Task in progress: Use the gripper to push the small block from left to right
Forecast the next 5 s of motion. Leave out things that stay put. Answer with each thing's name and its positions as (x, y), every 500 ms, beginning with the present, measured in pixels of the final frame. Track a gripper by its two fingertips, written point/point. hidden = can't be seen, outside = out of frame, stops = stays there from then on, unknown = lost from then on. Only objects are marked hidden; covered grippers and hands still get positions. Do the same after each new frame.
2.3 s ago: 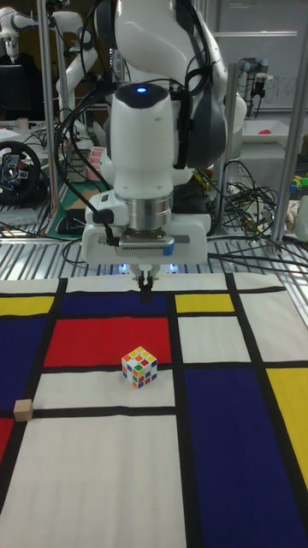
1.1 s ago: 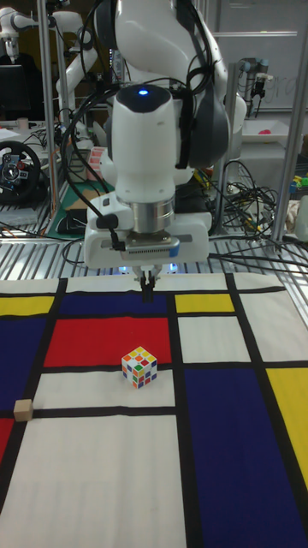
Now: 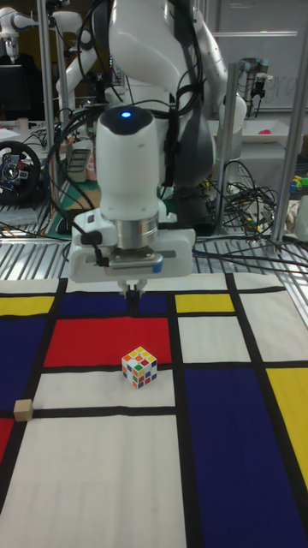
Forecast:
robot gripper: (130, 316)/(136, 316) (116, 325)/(122, 324) (102, 333)/(108, 333) (95, 342)/(101, 342) (89, 351)/(95, 351) (84, 360)/(90, 360) (84, 360)/(90, 360) (84, 360)/(90, 360) (70, 364)/(76, 363) (47, 370)/(53, 369) (33, 374)/(39, 373)

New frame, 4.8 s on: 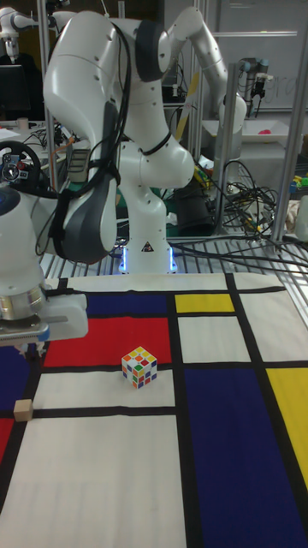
robot gripper: (33, 374)/(39, 373) (33, 374)/(39, 373) (34, 375)/(39, 374) (33, 375)/(39, 374) (32, 377)/(38, 376) (26, 387)/(31, 386) (10, 402)/(16, 401) (5, 406)/(10, 406) (2, 409)/(6, 409) (0, 411)/(3, 411) (2, 412)/(6, 412)

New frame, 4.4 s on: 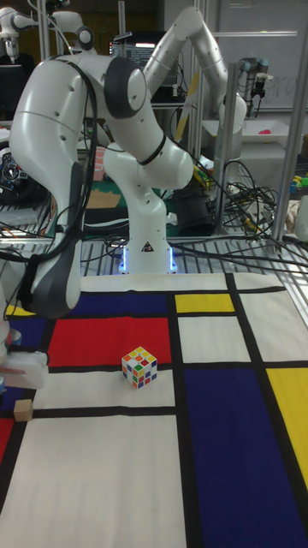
small wooden block: (23, 410) (23, 410) (23, 410) (23, 410) (25, 410) (26, 410) (30, 410) (35, 409) (39, 409) (43, 409) (47, 409)
robot gripper: (0, 411)/(2, 411) (2, 411)/(5, 411) (4, 412)/(9, 412) (6, 413)/(11, 413) (8, 413)/(13, 413) (10, 413)/(15, 413) (14, 412)/(20, 412) (19, 411)/(24, 411) (23, 410)/(29, 410) (27, 410)/(32, 410) (31, 409)/(36, 409)

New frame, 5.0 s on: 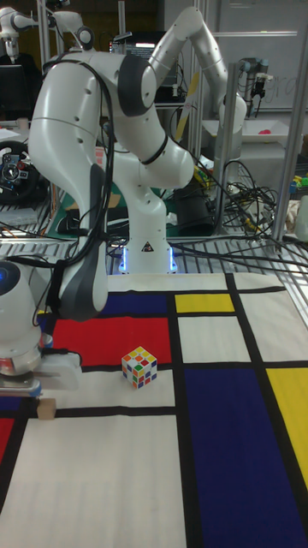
small wooden block: (47, 409) (51, 409) (56, 409) (60, 409) (65, 409) (69, 409) (72, 409) (74, 409) (78, 410) (87, 411) (95, 413)
robot gripper: (31, 409)/(36, 409) (36, 409)/(41, 409) (40, 409)/(46, 408) (45, 409)/(50, 409) (50, 409)/(56, 409) (54, 408)/(60, 408) (57, 408)/(63, 408) (59, 408)/(64, 408) (62, 408)/(68, 408) (73, 407)/(79, 406) (82, 405)/(88, 405)

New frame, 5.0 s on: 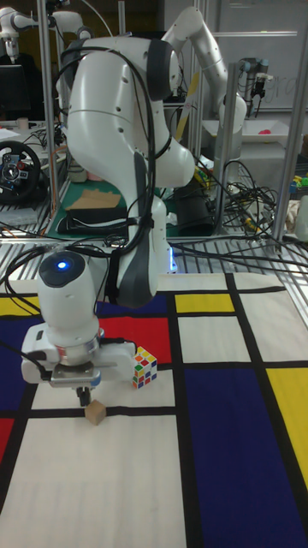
small wooden block: (95, 413) (96, 414) (97, 415) (101, 416) (109, 416) (114, 416) (118, 416) (118, 416) (118, 416) (118, 416) (121, 416)
robot gripper: (82, 405)/(88, 405) (82, 410)/(87, 410) (81, 414)/(87, 414) (84, 416)/(90, 416) (93, 415)/(99, 415) (99, 414)/(104, 414) (103, 414)/(108, 414) (102, 416)/(107, 416) (101, 418)/(106, 418) (101, 419)/(106, 419) (104, 418)/(110, 419)

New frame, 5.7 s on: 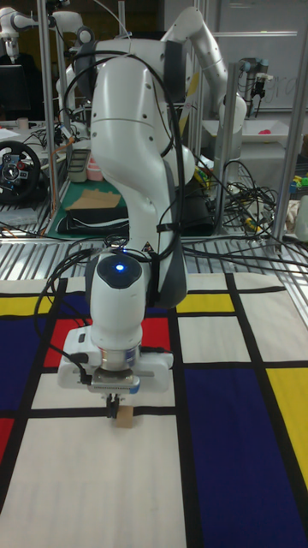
small wooden block: (125, 417) (126, 417) (129, 417) (138, 418) (148, 419) (155, 419) (159, 420) (164, 421) (170, 421) (177, 421) (182, 421)
robot gripper: (109, 418)/(115, 418) (110, 417)/(116, 417) (113, 416)/(119, 416) (122, 416)/(128, 416) (132, 415)/(138, 415) (140, 415)/(145, 415) (144, 417)/(149, 417) (149, 418)/(154, 418) (155, 419)/(160, 419) (161, 420)/(167, 420) (167, 420)/(172, 421)

